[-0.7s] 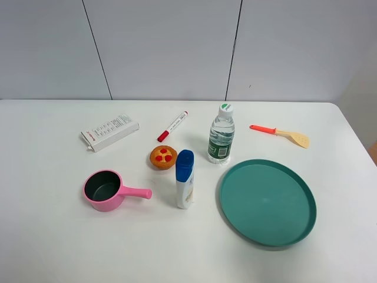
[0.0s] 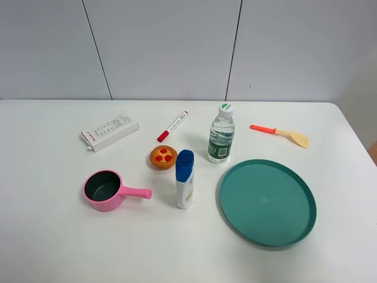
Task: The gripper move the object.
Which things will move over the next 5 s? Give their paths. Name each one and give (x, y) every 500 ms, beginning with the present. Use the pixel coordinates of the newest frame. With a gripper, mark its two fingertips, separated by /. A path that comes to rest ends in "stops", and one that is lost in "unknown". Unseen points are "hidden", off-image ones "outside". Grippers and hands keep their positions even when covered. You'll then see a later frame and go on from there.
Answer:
white shampoo bottle with blue cap: (185, 179) (185, 179) (185, 179) (185, 179) (185, 179) (185, 179) (185, 179) (185, 179) (185, 179) (174, 171) (154, 155)
black robot gripper: outside outside (68, 146)/(69, 136) (104, 152)/(105, 142) (151, 160)/(153, 150) (192, 168)/(195, 158) (208, 179)/(212, 169) (205, 178)/(209, 167) (201, 180)/(205, 171) (188, 171)/(192, 163) (165, 152)/(170, 143)

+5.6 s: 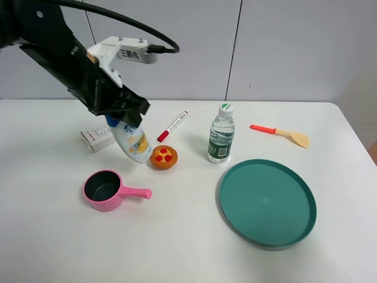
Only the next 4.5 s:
white shampoo bottle with blue cap: (128, 135) (86, 138) (59, 144) (69, 148) (74, 149) stops
black robot gripper: (136, 127)/(142, 119) (96, 132)/(102, 125) (69, 139)/(75, 132) (79, 143)/(84, 136) (91, 149)/(96, 141) (93, 135)/(97, 127) (81, 91)/(85, 82) outside outside outside

